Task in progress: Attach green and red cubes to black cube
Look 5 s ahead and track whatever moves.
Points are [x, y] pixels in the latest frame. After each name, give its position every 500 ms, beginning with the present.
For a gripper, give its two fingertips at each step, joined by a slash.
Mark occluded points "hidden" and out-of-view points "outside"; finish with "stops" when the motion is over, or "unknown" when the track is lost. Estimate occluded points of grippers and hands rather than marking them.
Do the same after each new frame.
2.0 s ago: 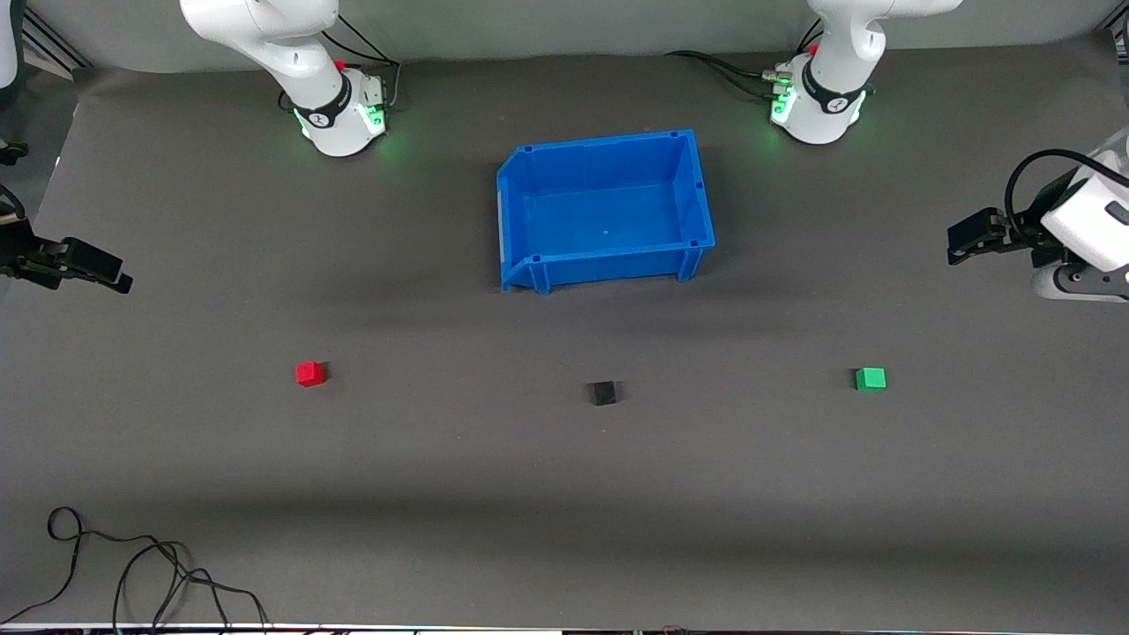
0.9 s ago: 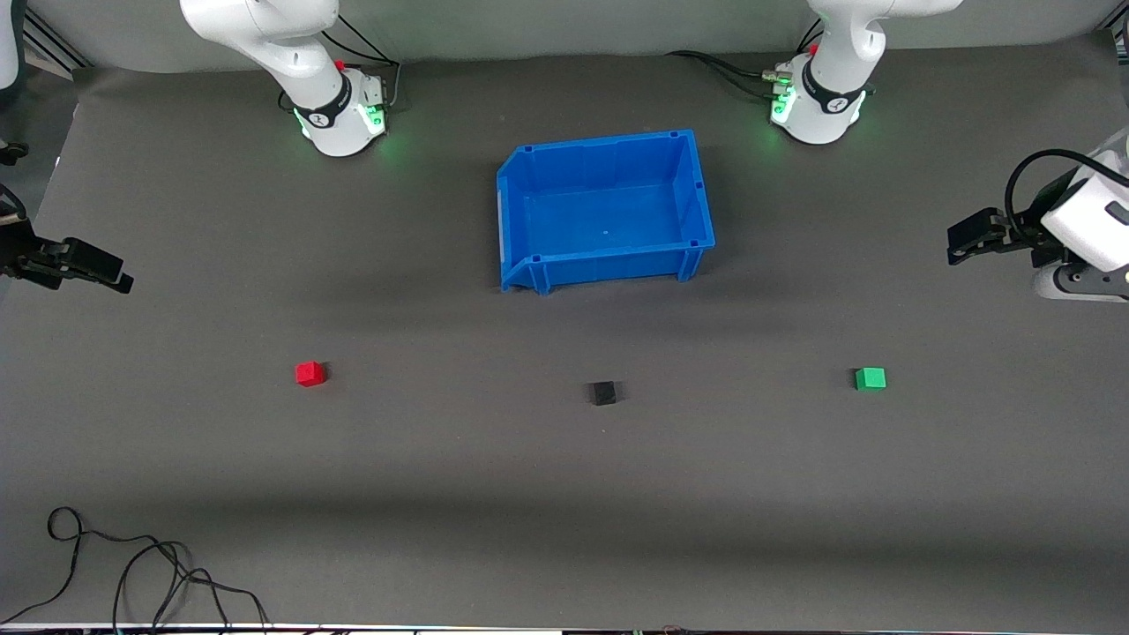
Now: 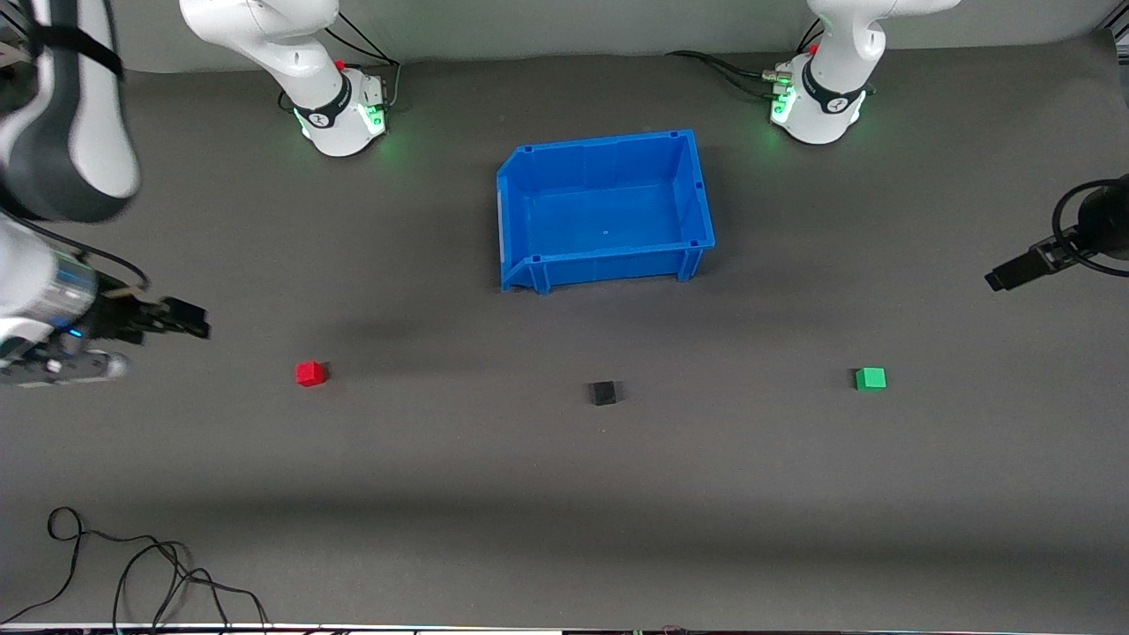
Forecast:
red cube: [310, 374] [310, 374] [310, 374] [310, 374] [310, 374] [310, 374] [308, 374] [307, 375] [313, 380] [337, 387] [380, 392]
green cube: [870, 379] [870, 379] [870, 379] [870, 379] [870, 379] [870, 379] [870, 379] [870, 381] [873, 396] [821, 407] [730, 405]
robot's left gripper: [987, 283]/[1052, 254] [995, 305]/[1022, 247] [1017, 331]/[1012, 264] [984, 366]/[975, 304] [934, 400]/[927, 345] [902, 406]/[896, 357] [884, 405]/[880, 359] [876, 399]/[872, 367] [879, 402]/[876, 384] [837, 426]/[833, 406] [728, 416]/[726, 396]
robot's right gripper: [141, 336]/[202, 331] [213, 363]/[266, 358] [255, 376]/[303, 371] [282, 384]/[327, 379] [289, 381]/[330, 376] [295, 381]/[325, 378] [297, 383]/[322, 380] [301, 384]/[319, 382] [309, 388]/[326, 389] [322, 389]/[337, 397] [373, 391]/[382, 406]

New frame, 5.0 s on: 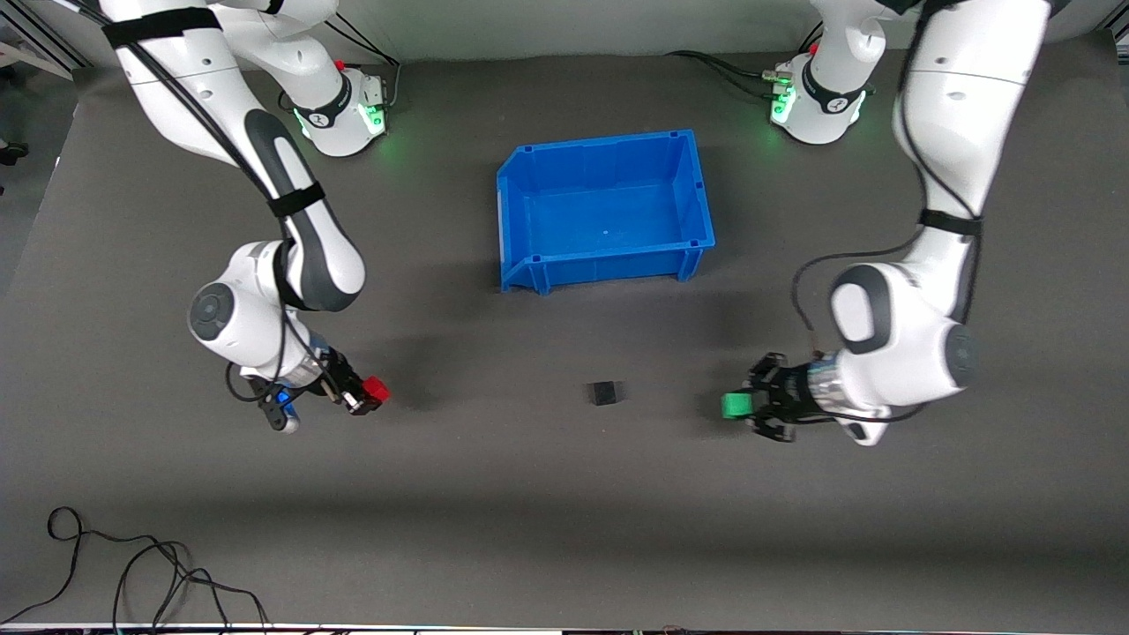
red cube: [374, 392] [439, 395] [481, 387] [510, 395] [544, 387] [550, 391] [558, 388] stops
green cube: [737, 406] [657, 393] [635, 390] [627, 390] [616, 388] [607, 385] stops
robot's left gripper: [737, 418]/[735, 397] [658, 405]/[656, 385] [636, 401]/[635, 384] [630, 401]/[628, 383] [619, 398]/[617, 380] [610, 395]/[608, 377] [606, 395]/[604, 374] [628, 417]/[622, 373] [708, 436]/[706, 387] [810, 421]/[818, 369] [909, 361]/[944, 316]
robot's right gripper: [368, 391]/[378, 405] [435, 391]/[439, 409] [478, 378]/[478, 398] [506, 386]/[503, 405] [541, 377]/[536, 396] [547, 382]/[542, 401] [560, 379]/[556, 398] [563, 376]/[559, 395] [564, 371]/[559, 404] [534, 373]/[531, 424] [432, 343]/[442, 401]

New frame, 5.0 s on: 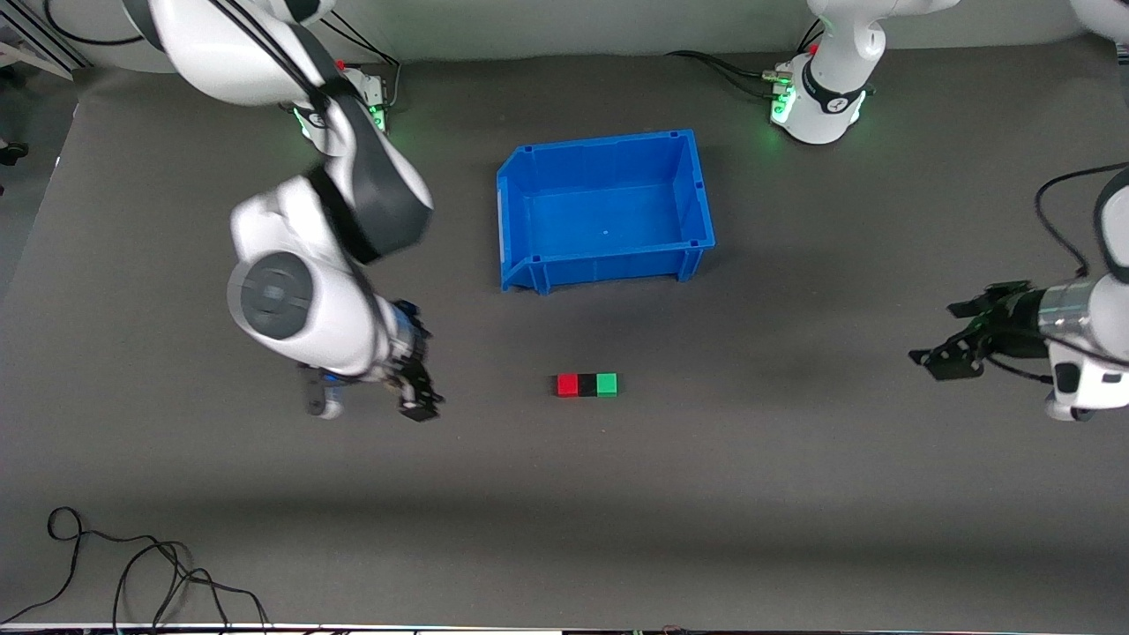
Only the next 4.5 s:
robot's left gripper: [911, 358]/[947, 315] [938, 306]/[1000, 290] [951, 274]/[1026, 273] [943, 278]/[1019, 281] [955, 267]/[1033, 272] stops
robot's right gripper: [426, 340]/[437, 399] [285, 306]/[308, 365] [155, 268]/[188, 321] [70, 249]/[120, 280] [50, 278]/[109, 288] [51, 290]/[110, 296] [66, 280]/[132, 281] [96, 280]/[160, 283] [100, 277]/[165, 280] [106, 280]/[170, 283]

